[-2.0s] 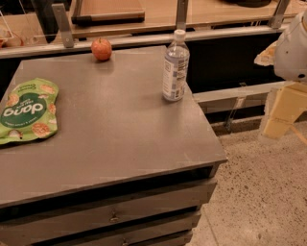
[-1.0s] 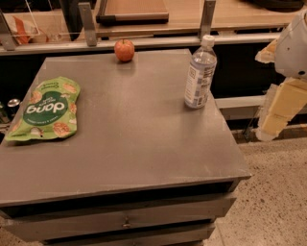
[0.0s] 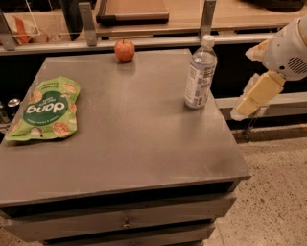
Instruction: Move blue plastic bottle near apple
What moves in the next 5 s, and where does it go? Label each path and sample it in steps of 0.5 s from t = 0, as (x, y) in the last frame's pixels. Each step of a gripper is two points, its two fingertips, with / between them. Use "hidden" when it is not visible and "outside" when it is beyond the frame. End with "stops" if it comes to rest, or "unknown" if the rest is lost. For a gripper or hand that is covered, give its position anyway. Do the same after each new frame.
clear plastic water bottle: (201, 74) (201, 74) (201, 74) (201, 74) (201, 74) (201, 74) (201, 74) (201, 73) (203, 64) (199, 61) (184, 49)
robot gripper with yellow fingers: (235, 116)/(247, 54) (226, 113)/(244, 58) (219, 105)/(238, 57) (212, 98)/(229, 55) (205, 95)/(221, 57) (198, 92)/(213, 59) (194, 86)/(202, 65) (193, 85)/(202, 65) (196, 77)/(205, 57) (192, 73)/(200, 53) (177, 61)/(186, 42)

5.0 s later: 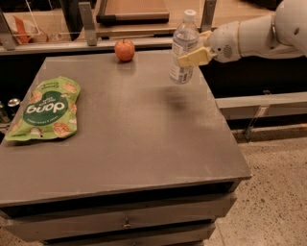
clear plastic water bottle: (184, 49) (168, 39) (156, 37) (148, 35) (145, 33) (143, 32) (143, 30) (144, 31) (142, 33) (141, 34) (141, 36)
robot gripper with yellow fingers: (177, 61)/(186, 42) (160, 52)/(169, 32) (148, 49)/(156, 30) (140, 47)/(148, 30) (137, 44)/(146, 27) (135, 42)/(144, 25) (134, 39)/(143, 24) (134, 39)/(144, 25) (133, 41)/(143, 26) (131, 43)/(141, 28) (130, 43)/(141, 29)

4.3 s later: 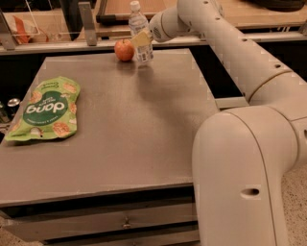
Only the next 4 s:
robot gripper with yellow fingers: (131, 43)/(141, 28) (131, 43)/(141, 29) (130, 44)/(141, 29) (128, 47)/(142, 28) (124, 51)/(143, 25) (124, 52)/(143, 25) (125, 53)/(144, 25) (127, 54)/(145, 25) (130, 55)/(146, 26)

